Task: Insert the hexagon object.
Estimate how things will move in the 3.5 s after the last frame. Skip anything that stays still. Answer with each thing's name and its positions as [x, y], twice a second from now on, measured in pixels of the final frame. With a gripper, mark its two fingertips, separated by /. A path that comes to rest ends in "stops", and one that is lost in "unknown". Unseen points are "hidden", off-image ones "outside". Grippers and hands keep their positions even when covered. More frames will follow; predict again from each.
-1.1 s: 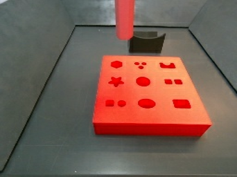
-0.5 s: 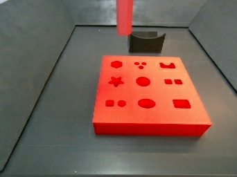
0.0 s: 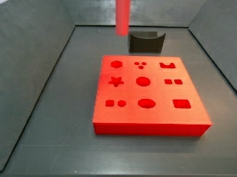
red hexagonal peg: [123, 5] [122, 16] [122, 28] [121, 33] [118, 35] [116, 38] [115, 44] [114, 51]
gripper: outside outside [130, 19]/[115, 15] [127, 22]/[114, 19] [125, 25]/[111, 22] [122, 26]/[108, 23] [122, 33]/[108, 31] [121, 44]/[108, 41]

